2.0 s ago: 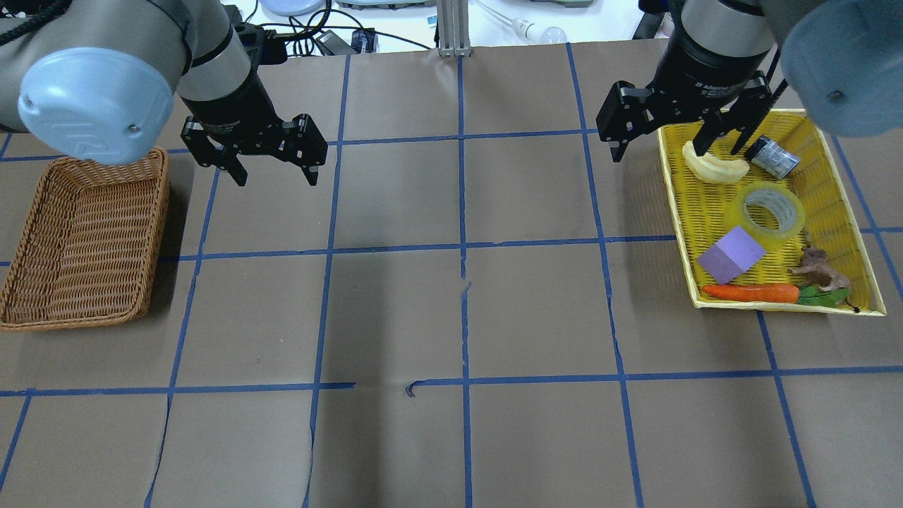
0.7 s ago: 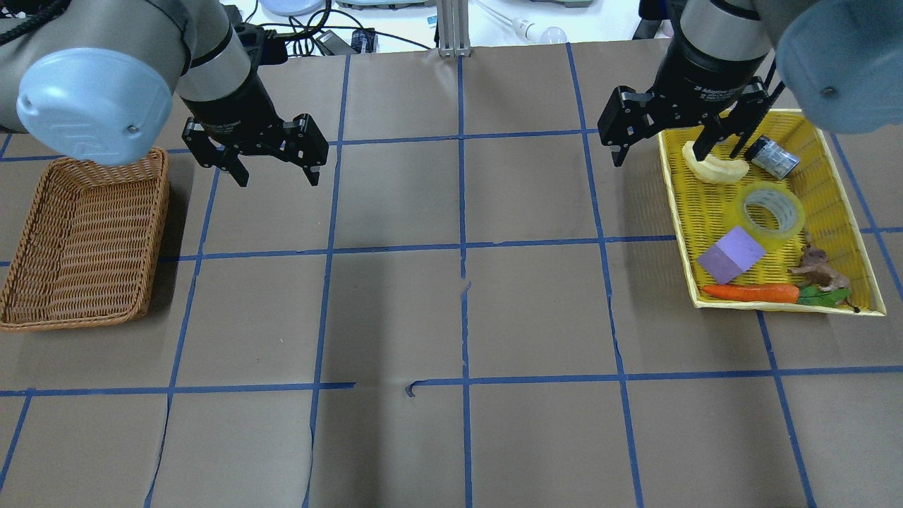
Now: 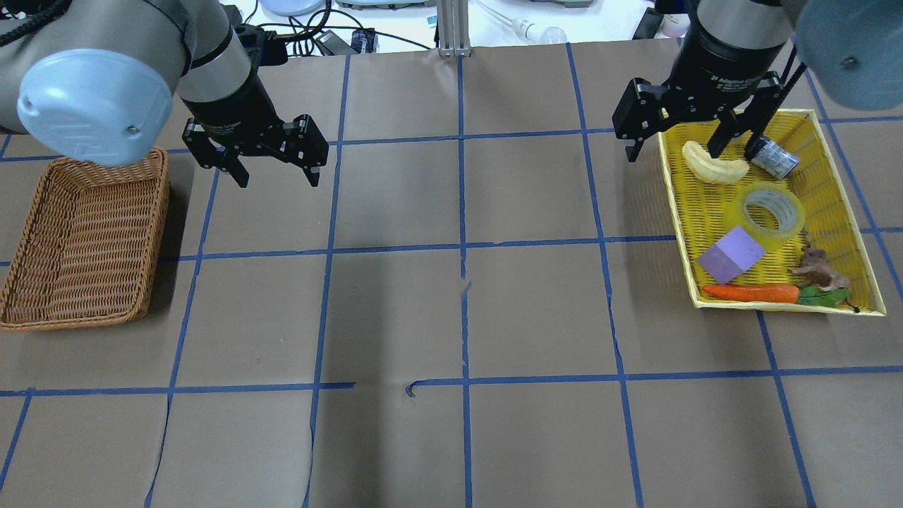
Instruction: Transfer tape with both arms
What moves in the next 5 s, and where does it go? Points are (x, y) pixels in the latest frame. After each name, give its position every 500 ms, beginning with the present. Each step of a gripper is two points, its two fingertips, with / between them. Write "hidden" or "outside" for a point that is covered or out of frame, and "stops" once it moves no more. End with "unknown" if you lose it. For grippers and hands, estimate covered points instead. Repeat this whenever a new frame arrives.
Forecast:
yellow tape roll: (770, 213) (770, 213) (770, 213) (770, 213) (770, 213) (770, 213) (770, 213) (774, 207) (777, 199) (766, 182) (716, 143)
robot's right gripper: (633, 154)/(709, 151) (648, 149)/(724, 147) (649, 150)/(725, 147) (673, 151)/(738, 135) (733, 159)/(785, 143) (760, 171)/(799, 149) (773, 185)/(808, 160) (773, 212)/(801, 193) (784, 207)/(793, 201) (795, 163)/(803, 157) (712, 119)/(722, 113)

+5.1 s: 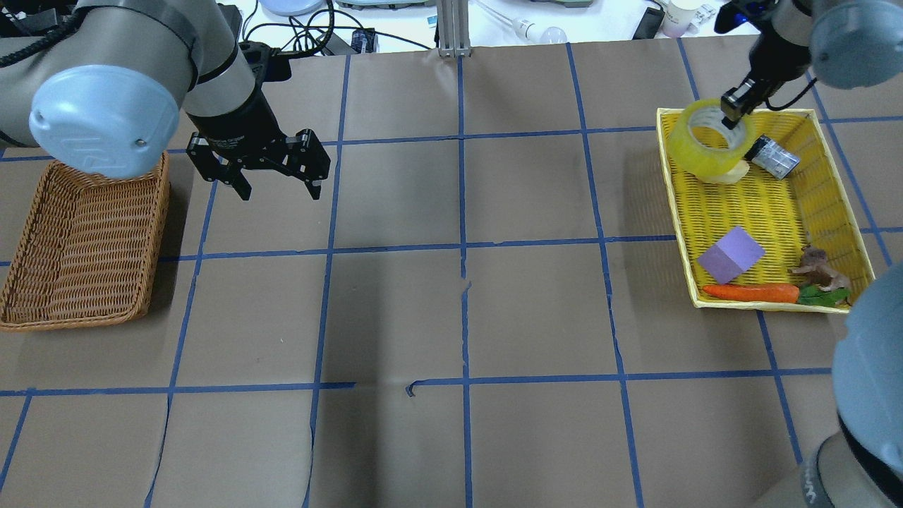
yellow tape roll: (710, 138) (580, 131) (502, 130) (483, 137) (465, 143) (456, 147) stops
robot's left gripper: (251, 196)/(315, 194) (249, 196)/(313, 194) (247, 195)/(310, 195) (247, 196)/(310, 195) (247, 196)/(310, 195) (247, 196)/(310, 195) (258, 158)/(320, 157) (304, 102)/(360, 99) (365, 95)/(414, 89) (387, 106)/(432, 101) (406, 127)/(449, 123)
robot's right gripper: (698, 119)/(708, 113) (600, 115)/(610, 111) (522, 122)/(532, 120) (479, 138)/(490, 136) (476, 140)/(486, 139) (466, 136)/(499, 133) (490, 123)/(544, 116) (576, 137)/(642, 130) (599, 138)/(673, 131) (606, 126)/(682, 120) (606, 128)/(683, 123)

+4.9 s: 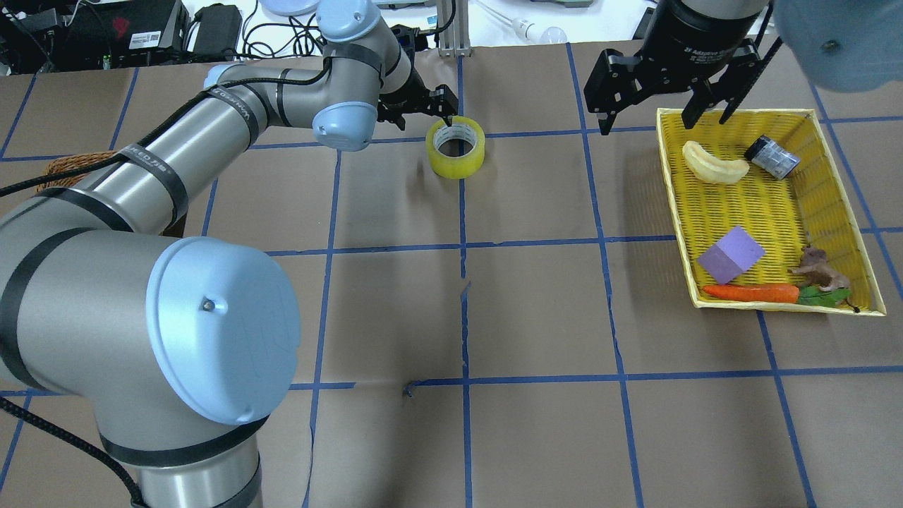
yellow tape roll: (456, 147) (456, 147) (428, 146) (396, 145) (328, 149) (191, 164) (104, 199) (94, 217) (101, 231) (106, 241) (106, 241)
robot's left gripper: (402, 123)/(445, 119) (416, 144)/(457, 140) (429, 157)/(443, 157) (412, 153)/(422, 153) (303, 147)/(314, 147) (162, 166)/(174, 166) (73, 198)/(84, 199) (73, 233)/(84, 235) (60, 224)/(91, 231) (67, 186)/(113, 195) (145, 174)/(197, 174)

